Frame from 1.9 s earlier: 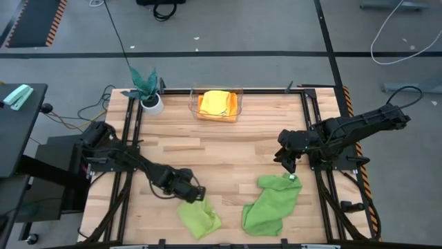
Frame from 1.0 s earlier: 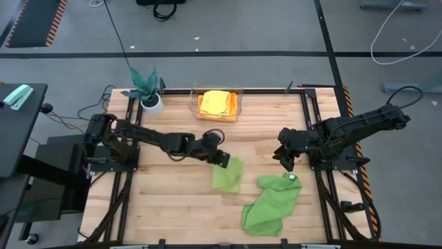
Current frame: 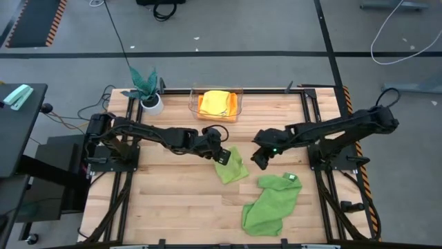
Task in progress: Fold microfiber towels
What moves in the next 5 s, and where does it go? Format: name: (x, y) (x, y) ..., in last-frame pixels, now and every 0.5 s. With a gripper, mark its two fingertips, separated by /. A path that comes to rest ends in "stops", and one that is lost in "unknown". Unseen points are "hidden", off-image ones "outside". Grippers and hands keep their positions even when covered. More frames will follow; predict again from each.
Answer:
light green microfiber towel: (231, 165) (231, 165) (232, 164) (233, 163) (233, 163) (233, 163) (237, 160) (246, 154) (261, 144) (264, 131) (262, 124)
robot's left gripper: (225, 153)/(225, 153) (226, 152)/(226, 152) (229, 150)/(229, 150) (231, 149)/(231, 149) (231, 149)/(231, 149) (231, 149)/(231, 149) (231, 148)/(231, 148) (241, 138)/(243, 141) (239, 127)/(241, 130) (239, 127)/(241, 129) (242, 146)/(244, 149)
robot's right gripper: (251, 160)/(253, 156) (244, 165)/(246, 162) (242, 161)/(245, 159) (242, 161)/(245, 159) (241, 156)/(243, 155) (242, 154)/(242, 154) (249, 150)/(249, 150) (267, 142)/(267, 142) (276, 135)/(277, 135) (276, 109)/(276, 109) (273, 99)/(273, 99)

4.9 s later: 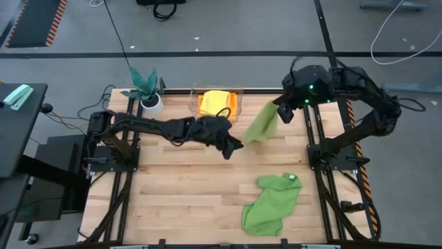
light green microfiber towel: (262, 124) (258, 123) (253, 120) (250, 109) (246, 116) (247, 126) (246, 120) (244, 119) (247, 136) (249, 155) (247, 161)
robot's left gripper: (241, 143)/(243, 146) (241, 139)/(244, 142) (239, 141)/(242, 145) (238, 133)/(240, 136) (231, 126)/(233, 128) (234, 113)/(235, 115) (232, 105)/(233, 106) (225, 106)/(226, 106) (221, 124)/(222, 125) (227, 151)/(227, 152) (225, 151)/(225, 151)
robot's right gripper: (274, 102)/(274, 102) (271, 95)/(271, 95) (263, 92)/(263, 92) (257, 88)/(257, 88) (260, 94)/(260, 94) (265, 111)/(265, 111) (269, 119)/(269, 119) (269, 116)/(269, 116) (278, 139)/(278, 139) (278, 165)/(278, 165) (269, 148)/(269, 148)

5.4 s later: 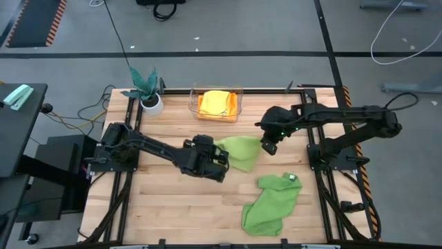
light green microfiber towel: (239, 151) (242, 150) (245, 148) (250, 142) (253, 136) (249, 135) (246, 133) (252, 132) (253, 133) (246, 133) (245, 134)
robot's left gripper: (212, 141)/(213, 142) (232, 155)/(233, 156) (229, 146)/(230, 147) (242, 147)/(243, 148) (249, 134)/(249, 134) (243, 115)/(244, 115) (241, 132)/(242, 133) (238, 148)/(240, 150) (245, 151)/(246, 153) (247, 153)/(248, 156) (245, 144)/(247, 148)
robot's right gripper: (261, 141)/(261, 141) (255, 132)/(255, 132) (256, 133)/(256, 133) (260, 123)/(260, 123) (252, 123)/(252, 123) (253, 128)/(253, 128) (256, 120)/(256, 120) (259, 109)/(259, 109) (259, 114)/(259, 114) (251, 115)/(251, 115) (252, 119)/(252, 118)

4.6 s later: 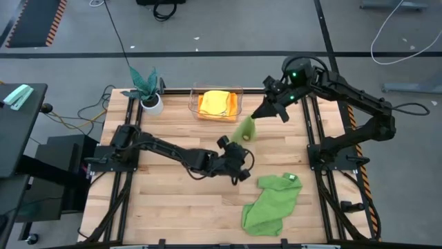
light green microfiber towel: (244, 133) (245, 135) (247, 137) (248, 136) (248, 136) (248, 136) (249, 136) (255, 135) (256, 136) (243, 141) (244, 140)
robot's left gripper: (247, 149)/(248, 152) (245, 145)/(247, 149) (245, 145)/(249, 150) (247, 140)/(250, 144) (248, 144)/(248, 144) (244, 149)/(244, 149) (228, 146)/(228, 146) (217, 134)/(217, 134) (231, 144)/(235, 148) (234, 148)/(237, 152) (237, 154)/(241, 158)
robot's right gripper: (251, 117)/(251, 117) (252, 119)/(252, 119) (251, 118)/(251, 118) (251, 117)/(251, 117) (251, 117)/(251, 117) (253, 116)/(253, 116) (264, 115)/(264, 115) (272, 120)/(272, 120) (265, 117)/(265, 117) (255, 121)/(255, 121) (254, 120)/(254, 120)

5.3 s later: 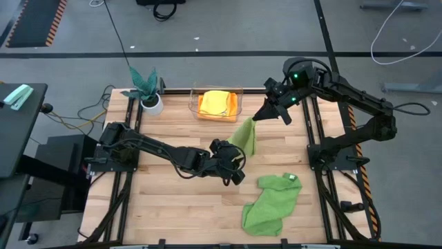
robot's left gripper: (241, 154)/(244, 158) (242, 155)/(245, 159) (242, 154)/(245, 158) (241, 150)/(244, 154) (243, 152)/(245, 157) (239, 148)/(242, 152) (238, 155)/(239, 159) (243, 152)/(245, 156) (246, 150)/(248, 154) (247, 152)/(248, 153) (238, 144)/(238, 144)
robot's right gripper: (253, 119)/(253, 119) (253, 119)/(253, 119) (254, 121)/(254, 121) (254, 121)/(254, 121) (254, 121)/(254, 121) (254, 121)/(254, 121) (254, 121)/(254, 121) (254, 122)/(254, 122) (254, 122)/(254, 122) (254, 122)/(254, 122) (262, 113)/(262, 113)

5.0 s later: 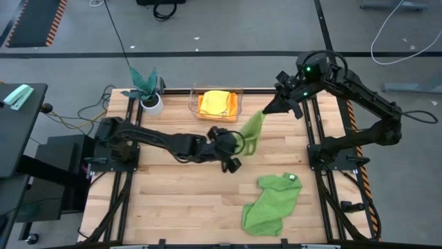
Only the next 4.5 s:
light green microfiber towel: (249, 136) (247, 139) (248, 144) (247, 154) (244, 157) (237, 145) (240, 138) (240, 136) (236, 133) (237, 153)
robot's left gripper: (238, 144)/(238, 144) (225, 134)/(225, 134) (219, 144)/(219, 144) (216, 155)/(216, 155) (208, 151)/(208, 151) (202, 139)/(202, 139) (201, 129)/(201, 129) (199, 131)/(199, 131) (197, 125)/(197, 125) (198, 150)/(198, 150)
robot's right gripper: (262, 113)/(262, 113) (273, 126)/(273, 126) (281, 132)/(281, 132) (286, 143)/(286, 143) (280, 142)/(280, 142) (275, 130)/(275, 130) (279, 126)/(279, 126) (278, 124)/(278, 124) (274, 119)/(274, 119) (275, 145)/(275, 145)

